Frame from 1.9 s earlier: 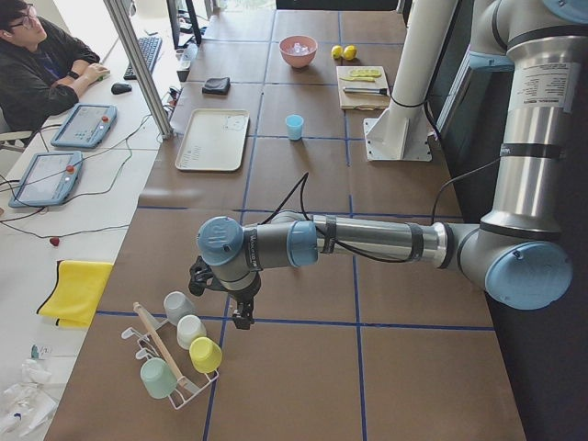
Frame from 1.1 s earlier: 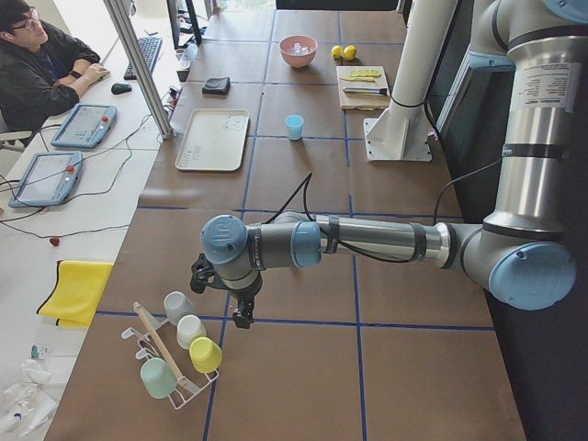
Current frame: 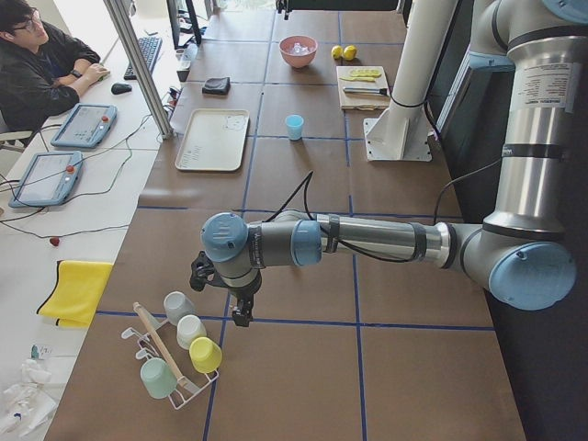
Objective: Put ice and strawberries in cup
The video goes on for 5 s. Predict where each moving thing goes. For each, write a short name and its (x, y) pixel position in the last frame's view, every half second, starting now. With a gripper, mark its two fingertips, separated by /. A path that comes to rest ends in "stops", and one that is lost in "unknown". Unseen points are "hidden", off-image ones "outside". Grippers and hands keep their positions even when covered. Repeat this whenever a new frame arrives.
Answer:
clear ice cube: (297, 47) (297, 47) (297, 47) (297, 47) (297, 47) (297, 47) (296, 44) (284, 36) (276, 37) (280, 63) (284, 96)
robot's right gripper: (285, 17)/(279, 11) (288, 33)/(281, 27) (290, 43)/(285, 36) (295, 46)/(289, 39) (297, 48)/(291, 41) (296, 48)/(293, 45) (294, 46)/(293, 44) (281, 32)/(279, 31) (272, 32)/(271, 30) (278, 63)/(278, 61) (284, 96)/(284, 93)

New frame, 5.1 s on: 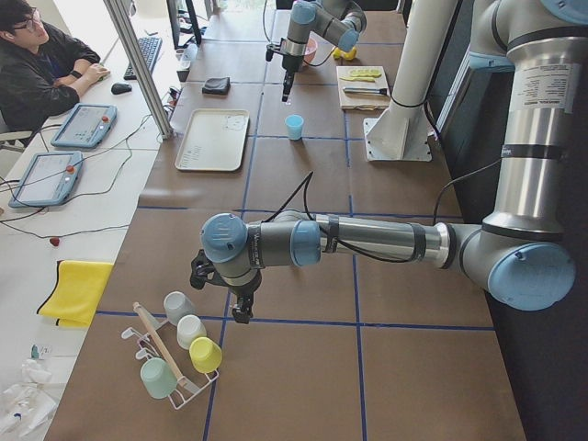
robot's right gripper: (284, 100)/(284, 97) (288, 110)/(288, 106) (294, 114)/(294, 110) (294, 115)/(294, 107) (288, 108)/(289, 95) (287, 70)/(285, 58) (290, 49)/(285, 37) (295, 37)/(289, 27) (298, 39)/(292, 31) stops

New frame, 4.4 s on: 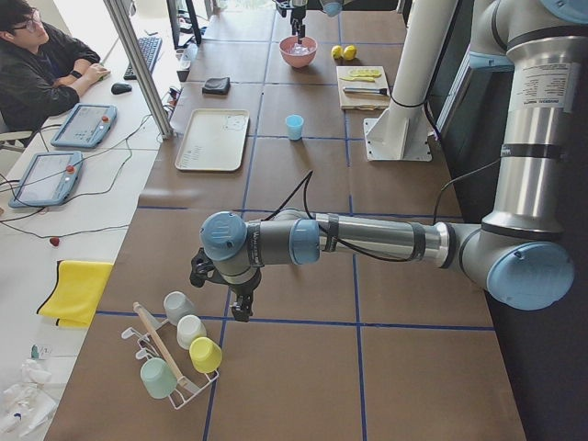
clear ice cube: (298, 48) (298, 48) (298, 48) (298, 47) (298, 46) (297, 44) (291, 33) (286, 41) (280, 50) (280, 66) (284, 90)
robot's right gripper: (299, 41)/(293, 33) (298, 42)/(292, 34) (298, 43)/(292, 35) (298, 45)/(293, 37) (297, 45)/(295, 41) (297, 44)/(295, 42) (291, 33)/(289, 31) (282, 23)/(281, 21) (274, 36)/(274, 34) (281, 68)/(282, 66) (288, 95)/(288, 92)

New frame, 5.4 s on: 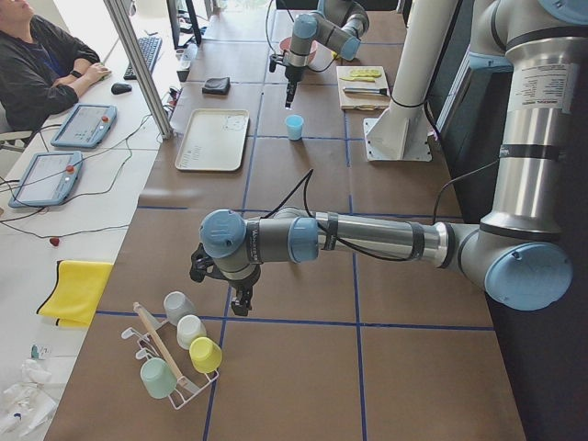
robot's right gripper: (287, 106)/(287, 102) (289, 112)/(289, 108) (289, 114)/(289, 104) (280, 103)/(281, 90) (277, 67)/(275, 56) (284, 40)/(279, 30) (294, 35)/(288, 26) (295, 40)/(291, 31) (294, 42)/(294, 33) (298, 45)/(302, 37) (302, 47)/(308, 40)

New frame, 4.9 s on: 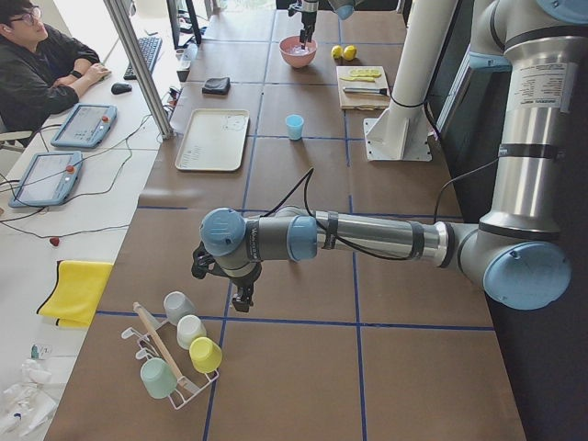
clear ice cube: (303, 51) (303, 51) (303, 51) (302, 49) (299, 43) (296, 38) (291, 50) (286, 62) (283, 78) (288, 102) hidden
robot's right gripper: (302, 46)/(308, 40) (302, 51)/(307, 44) (302, 52)/(306, 46) (304, 51)/(305, 49) (302, 46)/(303, 44) (295, 34)/(295, 32) (291, 33)/(290, 31) (280, 43)/(279, 41) (283, 79)/(283, 76) (287, 105)/(288, 102) (292, 112)/(293, 109)

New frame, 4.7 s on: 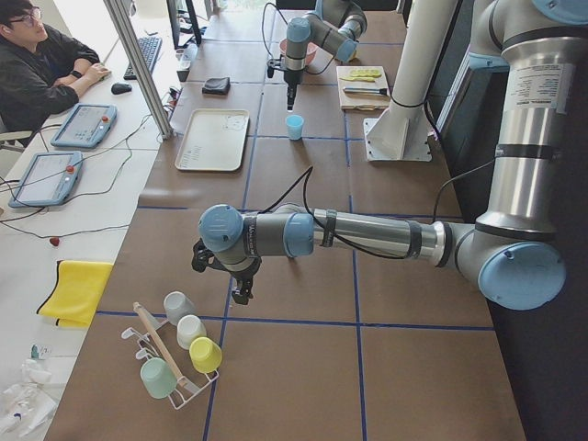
robot's left gripper: (251, 295)/(259, 263) (251, 296)/(259, 264) (252, 297)/(260, 264) (252, 297)/(260, 264) (247, 289)/(257, 257) (237, 278)/(251, 248) (234, 272)/(245, 242) (235, 260)/(248, 231) (253, 245)/(262, 219) (269, 244)/(276, 220) (285, 250)/(290, 228)
robot's right gripper: (289, 108)/(289, 105) (293, 113)/(293, 110) (293, 115)/(293, 105) (280, 105)/(282, 92) (261, 72)/(261, 62) (261, 32)/(257, 23) (281, 8)/(275, 1) (303, 0)/outside stops

